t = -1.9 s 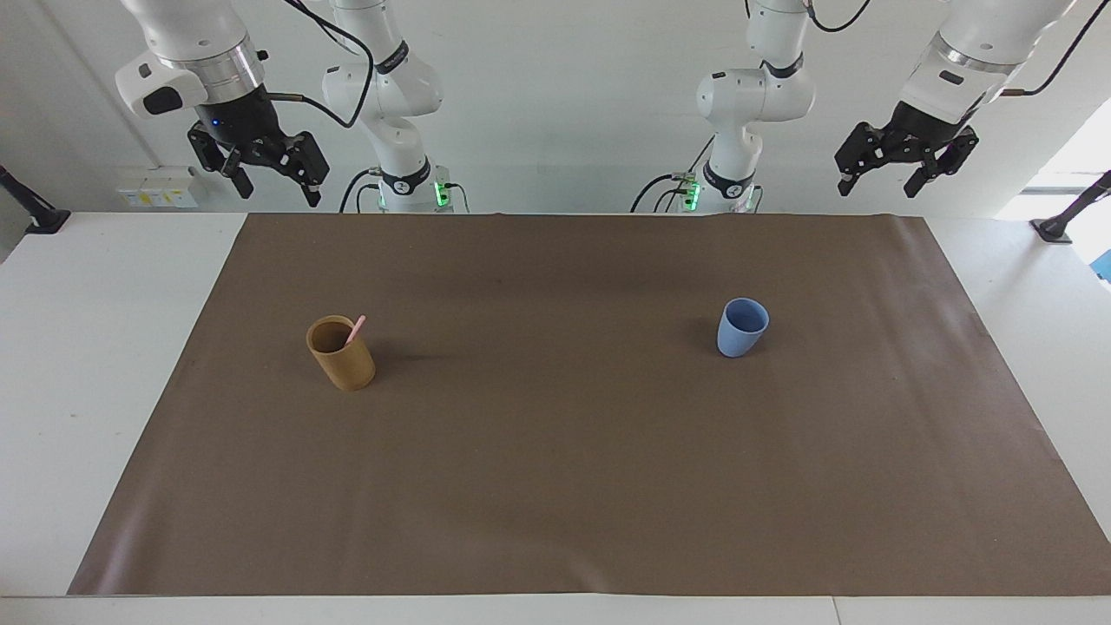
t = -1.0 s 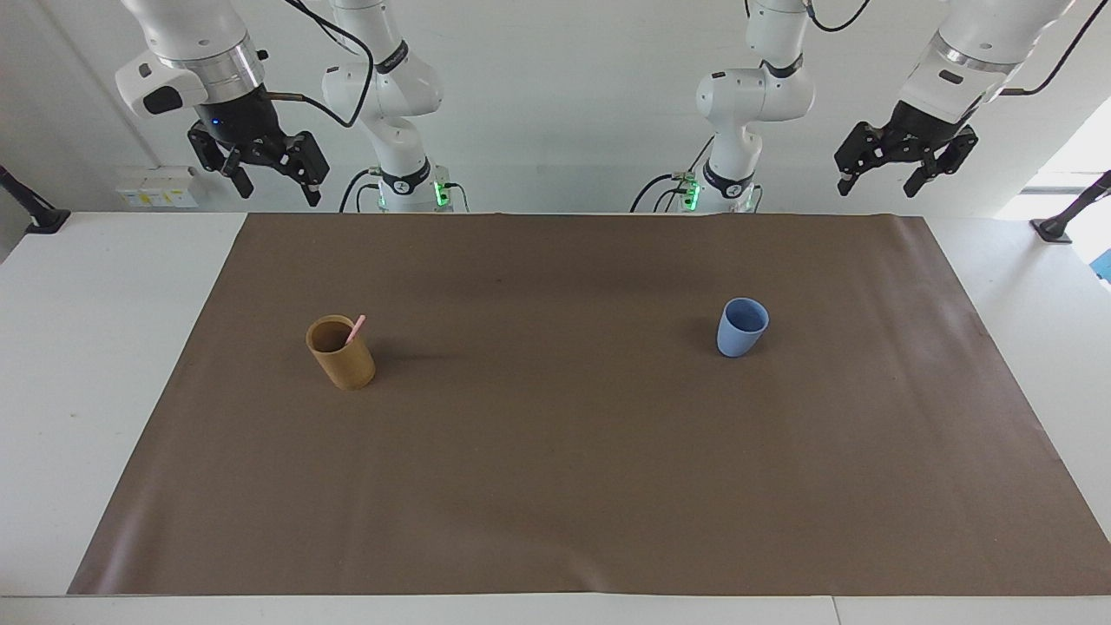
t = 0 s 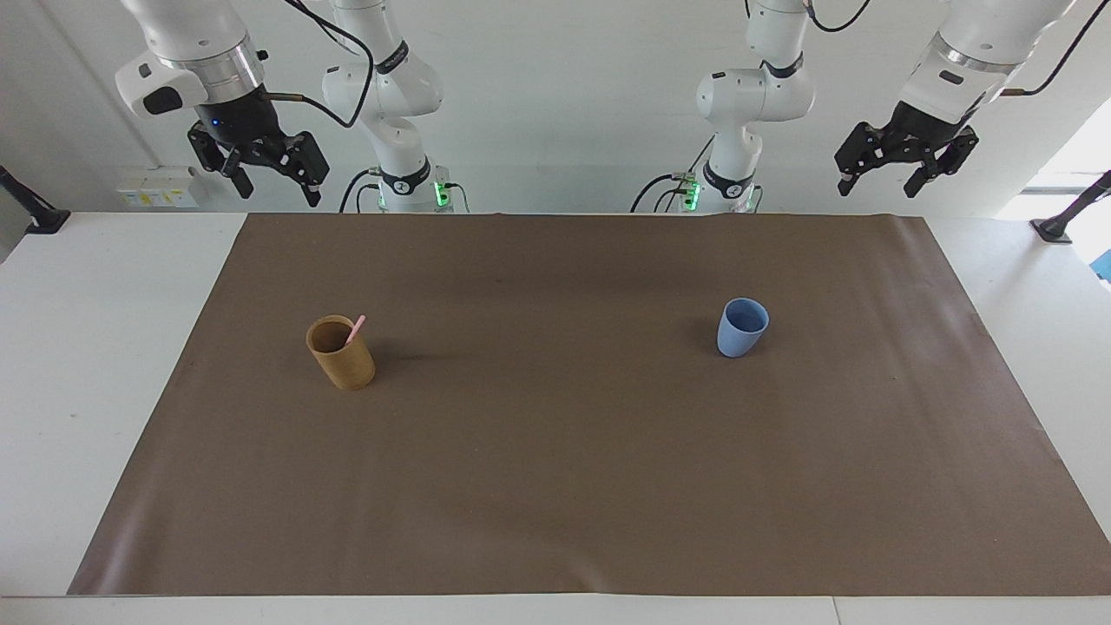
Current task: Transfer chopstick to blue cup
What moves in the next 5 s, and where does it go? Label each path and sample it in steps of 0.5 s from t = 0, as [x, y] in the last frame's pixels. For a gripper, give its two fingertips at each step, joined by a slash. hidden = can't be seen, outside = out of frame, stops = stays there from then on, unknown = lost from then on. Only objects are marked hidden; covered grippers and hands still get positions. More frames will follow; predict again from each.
blue cup: [741, 328] [741, 328] [741, 328] [741, 328] [741, 328] [741, 328] [741, 328] [741, 328] [742, 328] [748, 323] [662, 315]
robot's left gripper: [847, 191]/[909, 192] [847, 191]/[909, 192] [847, 191]/[909, 192] [847, 191]/[909, 192] [845, 192]/[907, 193] [804, 259]/[858, 260] [758, 294]/[807, 294] [743, 315]/[789, 316] [749, 325]/[772, 325] [776, 318]/[778, 319] [711, 287]/[714, 286]

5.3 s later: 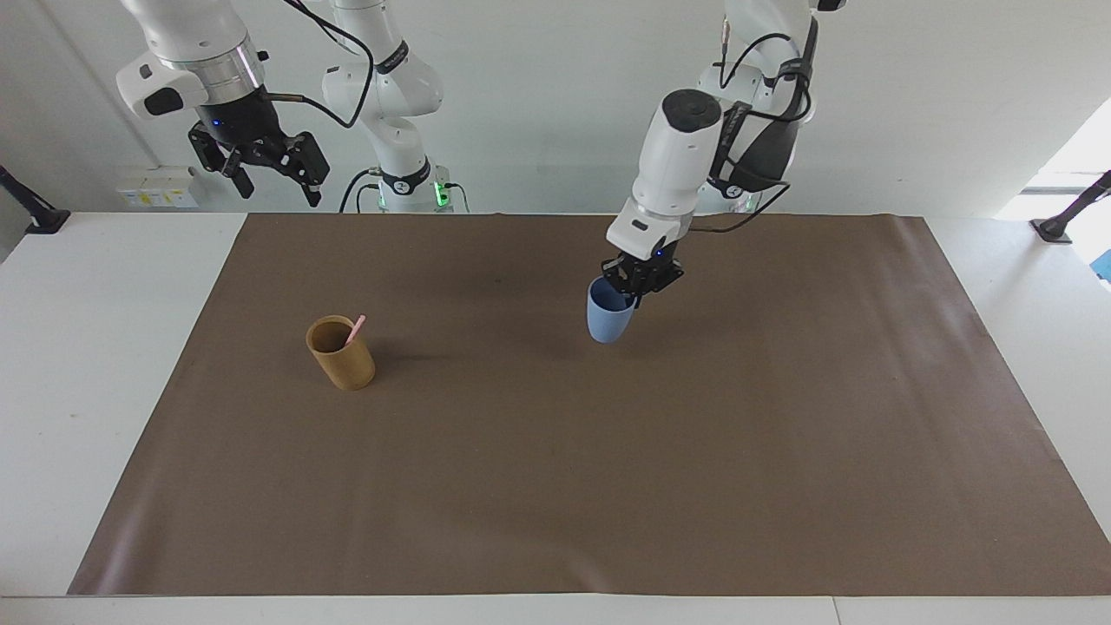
blue cup: [609, 311] [579, 317] [570, 319] stops
pink chopstick: [345, 347] [345, 347] [345, 347] [345, 347] [345, 347] [345, 347] [345, 347] [349, 347] [361, 340] [351, 301] [417, 267]
robot's left gripper: [628, 307]/[631, 307] [597, 316]/[599, 316] [585, 317]/[588, 317] [582, 318]/[584, 318] [575, 320]/[597, 318] [632, 308]/[681, 302] [765, 281]/[818, 277] [849, 258]/[905, 257] [869, 217]/[929, 216] [864, 216]/[923, 216] [854, 212]/[914, 213]
robot's right gripper: [250, 194]/[313, 202] [250, 194]/[313, 202] [250, 194]/[313, 202] [263, 243]/[324, 251] [301, 300]/[359, 305] [336, 326]/[379, 332] [346, 317]/[373, 321] [347, 325]/[366, 328] [350, 322]/[356, 323] [334, 275]/[340, 276] [387, 221]/[394, 222]

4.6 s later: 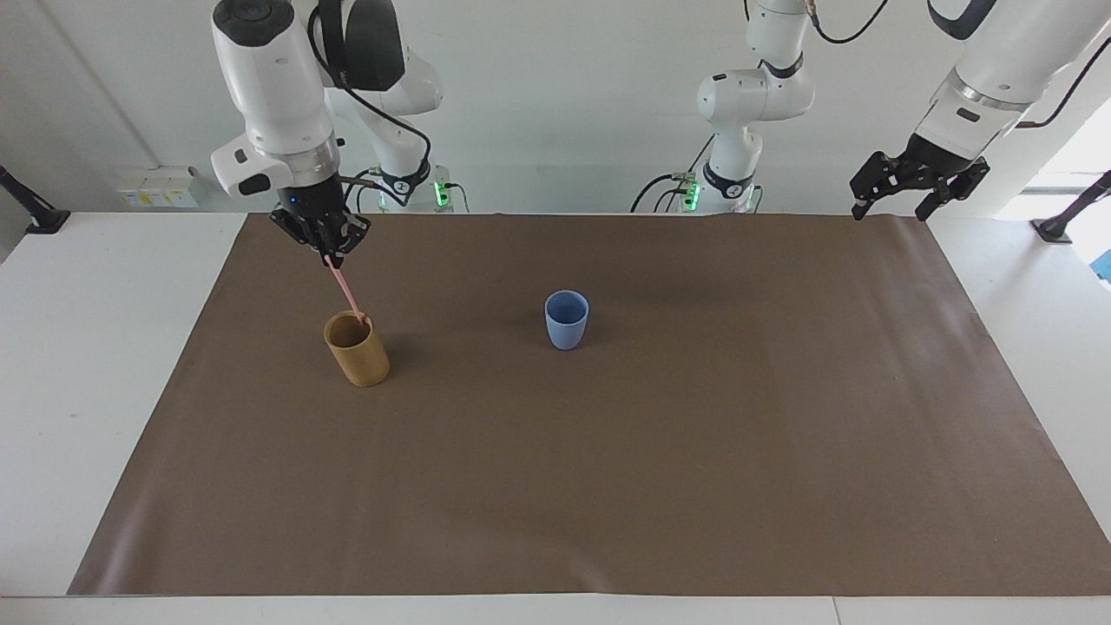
pink chopstick: [349, 295] [427, 264] [496, 258] [555, 254] [559, 270] [551, 294] [545, 304] stops
robot's right gripper: [331, 263]/[337, 265] [406, 222]/[412, 222] [522, 217]/[528, 216] [553, 229]/[558, 228] [554, 243]/[570, 241] [540, 244]/[571, 242] [431, 229]/[486, 234] [307, 217]/[365, 226] [280, 214]/[339, 225] [281, 208]/[342, 215] [282, 208]/[343, 214]

